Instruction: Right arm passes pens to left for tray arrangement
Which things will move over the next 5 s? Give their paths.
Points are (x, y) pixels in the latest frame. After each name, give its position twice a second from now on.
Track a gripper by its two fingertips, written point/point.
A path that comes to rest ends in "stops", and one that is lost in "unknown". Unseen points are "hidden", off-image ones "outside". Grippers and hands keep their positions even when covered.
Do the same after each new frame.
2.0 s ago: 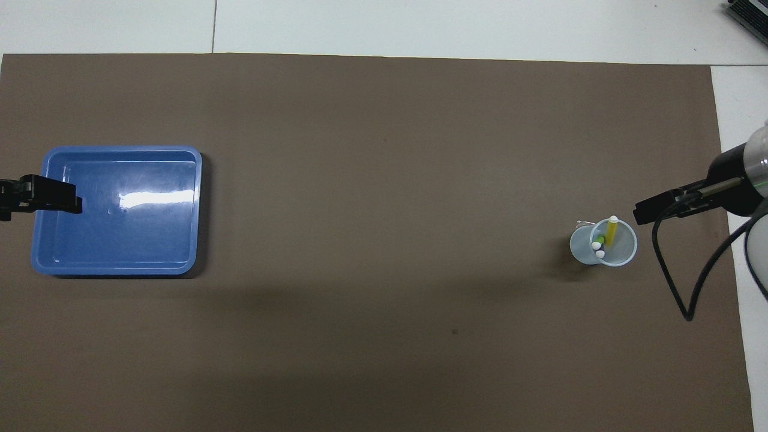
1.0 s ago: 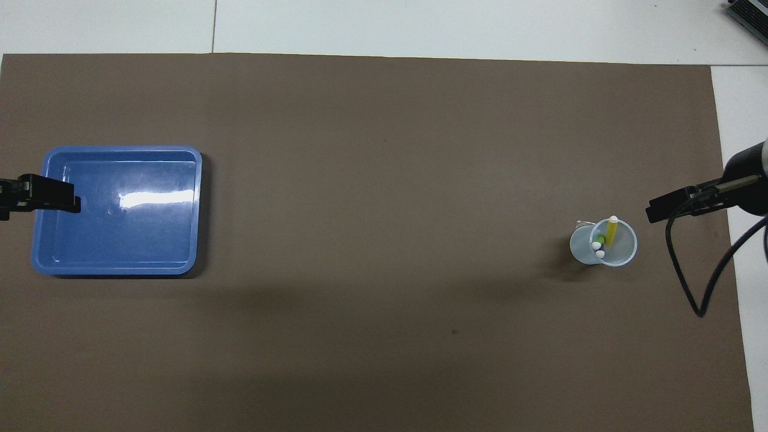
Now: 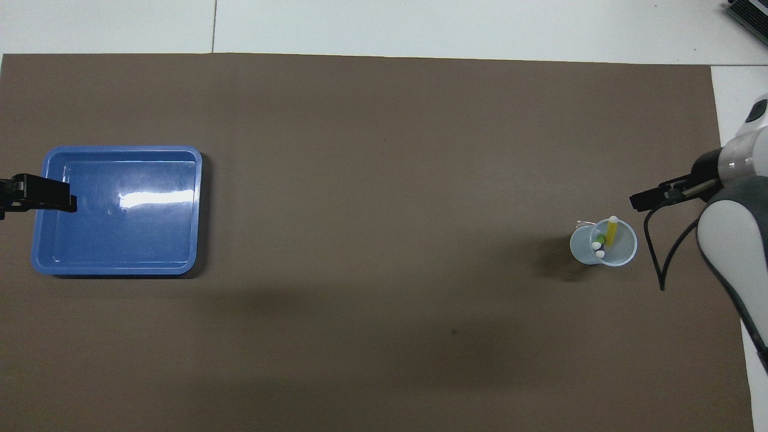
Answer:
yellow pen: (608, 236) (608, 236) (608, 236) (608, 236) (609, 236) (614, 236) (631, 232) (646, 217) (560, 200) (453, 187) (358, 184)
robot's left gripper: (67, 204)/outside (69, 206)/(1, 214) (80, 220)/(13, 227) (115, 244)/(53, 254) (182, 251)/(131, 276) (213, 243)/(181, 281) (234, 239)/(214, 287) (246, 258)/(231, 314) (230, 220)/(231, 283) (261, 201)/(277, 264) (282, 200)/(303, 261)
robot's right gripper: (683, 187)/(634, 203) (654, 193)/(612, 208) (633, 215)/(599, 227) (631, 216)/(601, 227) (625, 218)/(602, 226) (619, 222)/(610, 224) (641, 213)/(633, 216) (678, 189)/(669, 193) (588, 179)/(578, 180) (481, 164)/(472, 160) (388, 171)/(381, 164)

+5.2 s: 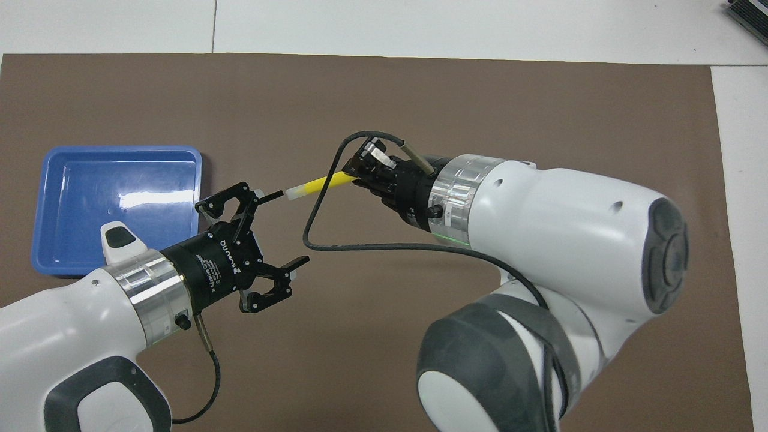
yellow pen: (320, 185) (305, 197) (305, 197) (297, 204) (291, 209) (292, 209) (292, 209) (292, 208) (295, 207) (293, 219) (231, 266)
robot's left gripper: (278, 194)/(302, 254) (289, 194)/(314, 253) (298, 194)/(322, 248) (283, 171)/(308, 224) (290, 160)/(314, 213) (290, 166)/(312, 222) (292, 177)/(308, 221) (294, 189)/(301, 208) (295, 192)/(299, 203) (295, 203)/(297, 215) (233, 254)/(227, 262)
robot's right gripper: (358, 175)/(350, 167) (336, 190)/(329, 182) (338, 190)/(331, 182) (334, 193)/(326, 185) (324, 201)/(316, 193) (324, 201)/(316, 193) (324, 201)/(316, 193) (325, 199)/(317, 192) (324, 200)/(315, 191) (362, 206)/(322, 172) (473, 211)/(427, 196)

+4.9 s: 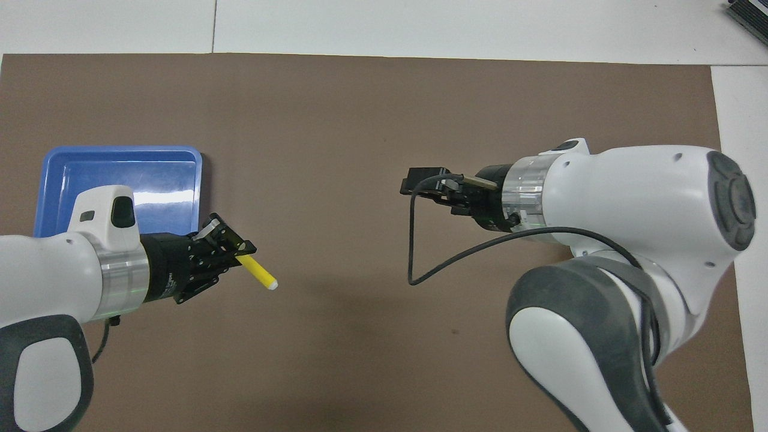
yellow pen: (248, 263) (168, 278) (137, 269) (140, 245) (149, 227) (159, 219) (160, 217) (154, 217) stops
green pen: hidden hidden (600, 241) (600, 241) (600, 241) (600, 241) (600, 241) (600, 241) (600, 241) (601, 238) (618, 221)
robot's left gripper: (251, 245)/(245, 254) (177, 272)/(168, 275) (146, 266)/(136, 266) (149, 241)/(140, 241) (154, 221)/(146, 221) (167, 216)/(159, 216) (171, 212)/(159, 213) (181, 211)/(148, 214) (178, 212)/(144, 215) (159, 206)/(122, 211) (160, 185)/(125, 207)
robot's right gripper: (451, 207)/(404, 188) (549, 229)/(505, 239) (617, 235)/(590, 265) (617, 230)/(602, 265) (608, 229)/(597, 261) (605, 230)/(598, 250) (603, 229)/(597, 248) (601, 228)/(594, 246) (598, 230)/(592, 244) (598, 232)/(594, 241) (625, 216)/(620, 225)

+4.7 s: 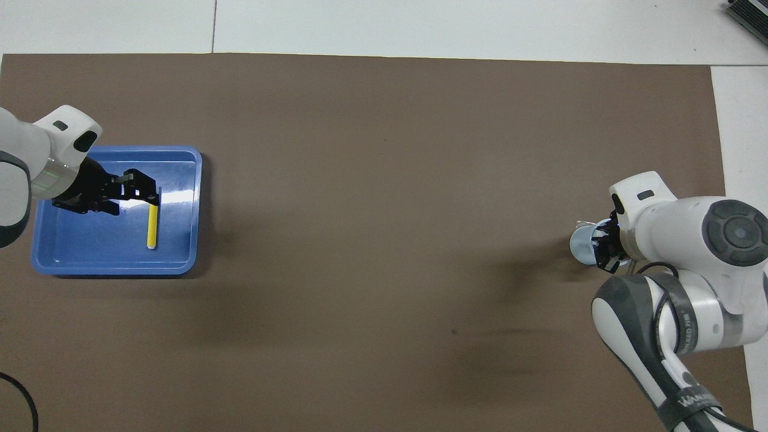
green pen: (605, 235) (626, 212) (589, 201) (504, 193) (406, 196) (326, 206) (318, 215) (317, 217) (317, 217) (317, 216) (316, 223)
robot's left gripper: (154, 199)/(117, 208) (165, 175)/(135, 206) (181, 164)/(160, 209) (184, 147)/(180, 199) (224, 130)/(234, 184) (268, 140)/(277, 206) (304, 159)/(311, 223) (315, 183)/(320, 240) (321, 204)/(323, 220) stops
robot's right gripper: (602, 231)/(599, 239) (638, 201)/(633, 210) (620, 185)/(611, 192) (534, 184)/(525, 184) (427, 175)/(418, 170) (352, 207)/(343, 202) (341, 216)/(332, 211) (341, 217)/(332, 211) (342, 216)/(332, 210) (342, 215)/(333, 210) (361, 220)/(325, 200)

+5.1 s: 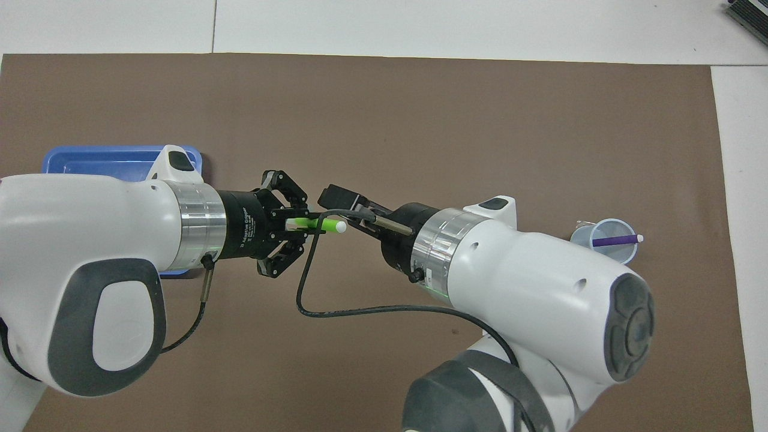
green pen: (316, 224) (256, 255) (172, 268) (92, 265) (70, 245) (87, 225) (102, 217) (108, 213) stops
robot's left gripper: (321, 214)/(320, 226) (274, 244)/(268, 253) (181, 268)/(171, 271) (85, 270)/(74, 270) (76, 248)/(67, 248) (93, 225)/(84, 226) (108, 217)/(100, 217) (115, 213)/(107, 213) (122, 212)/(95, 211) (120, 212)/(93, 210) (99, 205)/(70, 206)
robot's right gripper: (368, 222)/(326, 198) (432, 226)/(383, 211) (541, 227)/(493, 236) (624, 224)/(587, 256) (658, 223)/(641, 265) (642, 228)/(635, 257) (633, 224)/(628, 248) (631, 226)/(627, 247) (632, 225)/(628, 248) (635, 228)/(632, 247) (635, 233)/(634, 242)

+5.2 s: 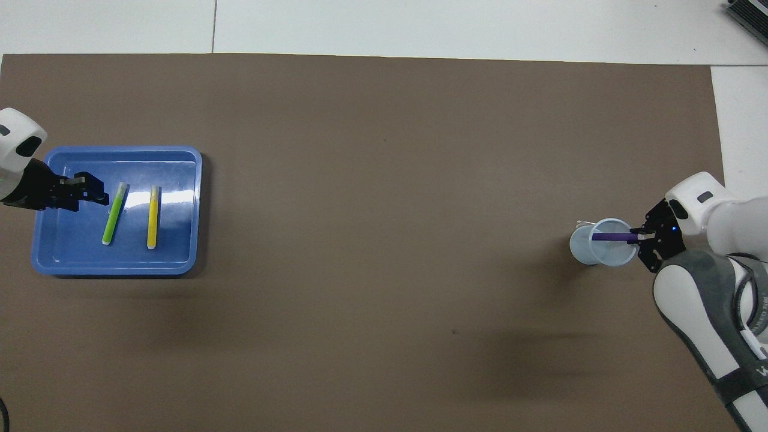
purple pen: (613, 236) (616, 229) (618, 230) (485, 211) (406, 193) (350, 202) (333, 210) (332, 212) stops
robot's left gripper: (103, 199)/(74, 204) (132, 179)/(105, 206) (163, 158)/(153, 202) (200, 139)/(199, 200) (250, 145)/(248, 211) (301, 159)/(302, 224) (335, 171)/(337, 234) (340, 179)/(342, 232) (347, 203)/(347, 216) (346, 203)/(346, 216) (338, 211)/(336, 224)
robot's right gripper: (635, 233)/(634, 242) (635, 223)/(633, 233) (645, 224)/(641, 234) (514, 210)/(506, 215) (429, 197)/(419, 197) (372, 210)/(360, 209) (358, 221)/(346, 220) (358, 220)/(347, 220) (360, 213)/(349, 212) (362, 213)/(348, 213) (412, 208)/(360, 205)

